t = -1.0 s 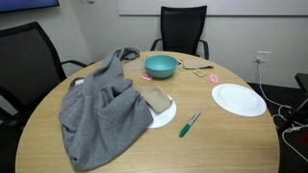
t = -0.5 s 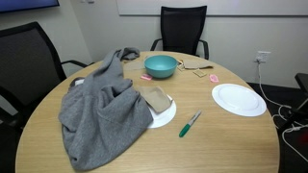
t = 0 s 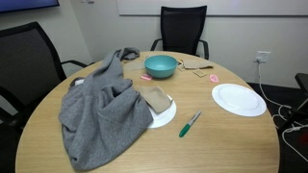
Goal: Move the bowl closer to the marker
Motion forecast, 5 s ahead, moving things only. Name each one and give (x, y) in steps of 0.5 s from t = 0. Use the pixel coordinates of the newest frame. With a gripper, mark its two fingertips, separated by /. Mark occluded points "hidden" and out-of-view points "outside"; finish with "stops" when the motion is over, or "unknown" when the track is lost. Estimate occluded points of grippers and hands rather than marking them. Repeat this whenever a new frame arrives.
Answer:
gripper: outside outside outside outside (194, 1)/(208, 10) (182, 16)/(195, 25) (179, 32)/(191, 41) (180, 42)/(191, 51) (179, 43)/(190, 52) (175, 50)/(186, 60) (171, 57)/(182, 66)

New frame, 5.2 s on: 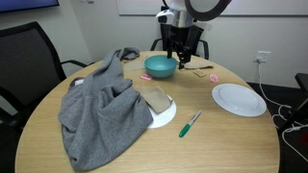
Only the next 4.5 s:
teal bowl: (161, 66) (161, 67) (161, 67) (162, 69) (165, 77) (179, 80) (191, 80) (194, 82) (197, 84) (197, 84)
gripper: (169, 59)/(180, 68) (169, 66)/(177, 73) (171, 70)/(173, 72) (172, 73)/(172, 73) (174, 81)/(175, 81) (197, 81)/(198, 81) (204, 79)/(210, 81) (193, 57)/(210, 62) (193, 29)/(216, 35) (196, 18)/(220, 24)

